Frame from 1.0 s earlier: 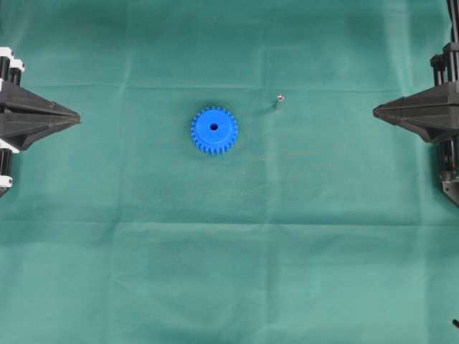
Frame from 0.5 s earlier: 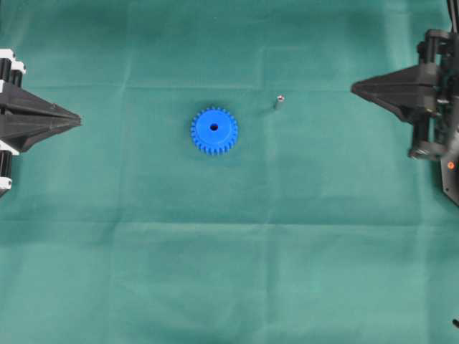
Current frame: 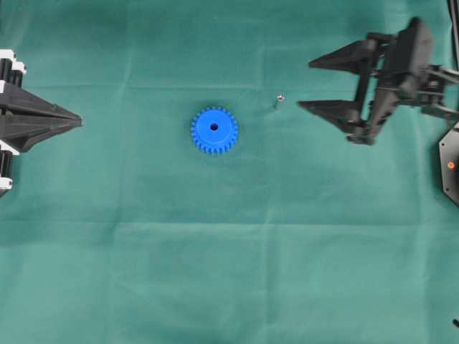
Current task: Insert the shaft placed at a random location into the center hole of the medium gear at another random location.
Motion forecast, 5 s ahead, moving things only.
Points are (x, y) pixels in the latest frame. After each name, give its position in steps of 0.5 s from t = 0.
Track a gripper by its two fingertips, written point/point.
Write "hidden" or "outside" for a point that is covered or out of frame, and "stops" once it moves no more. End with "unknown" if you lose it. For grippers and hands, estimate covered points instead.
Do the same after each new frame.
small metal shaft: (279, 102) (279, 102) (278, 101) (278, 98) (277, 93) (276, 91) (259, 98) (222, 113) (209, 117) (211, 120) (212, 123)
robot's right gripper: (295, 104)/(305, 62) (271, 110)/(282, 74) (271, 108)/(279, 81) (274, 97)/(276, 92) (274, 91)/(276, 85) (273, 85)/(275, 79) (260, 91)/(262, 85) (217, 108)/(218, 102) (202, 113)/(203, 107) (204, 117)/(205, 111) (204, 119)/(205, 114)

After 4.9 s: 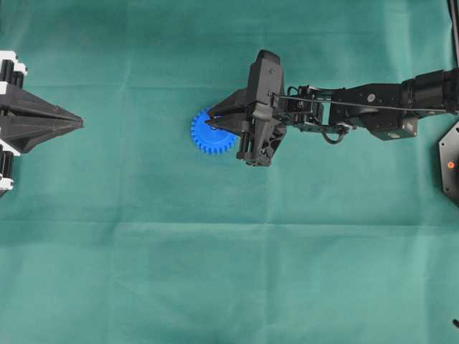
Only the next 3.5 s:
robot's right gripper: (204, 120)/(205, 114) (206, 122)/(207, 117) (207, 125)/(208, 120) (207, 126)/(208, 120) (203, 142)/(209, 106) (199, 136)/(205, 101) (202, 131)/(208, 94) (237, 135)/(242, 97)

